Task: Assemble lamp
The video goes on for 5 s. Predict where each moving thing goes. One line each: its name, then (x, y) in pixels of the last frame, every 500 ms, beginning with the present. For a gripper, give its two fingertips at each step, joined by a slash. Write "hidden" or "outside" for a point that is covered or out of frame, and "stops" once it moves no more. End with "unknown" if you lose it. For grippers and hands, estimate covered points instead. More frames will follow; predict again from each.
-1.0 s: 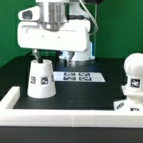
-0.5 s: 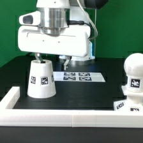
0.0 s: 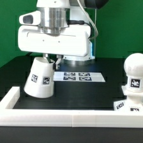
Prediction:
white lampshade with markers: (41, 78) (41, 78) (60, 73) (77, 55) (87, 47) (102, 39) (130, 33) (130, 44) (129, 53) (127, 63) (128, 76)
white lamp base: (132, 103) (132, 103) (132, 103) (132, 103) (132, 103) (132, 103) (131, 103) (129, 104) (127, 104) (124, 104) (123, 105)
gripper: (51, 68)/(53, 69) (51, 68)/(53, 69) (71, 61)/(72, 61) (87, 40)/(89, 39) (92, 36)/(94, 35) (114, 17)/(116, 16) outside (142, 31)/outside (141, 36)/outside outside (138, 54)/outside

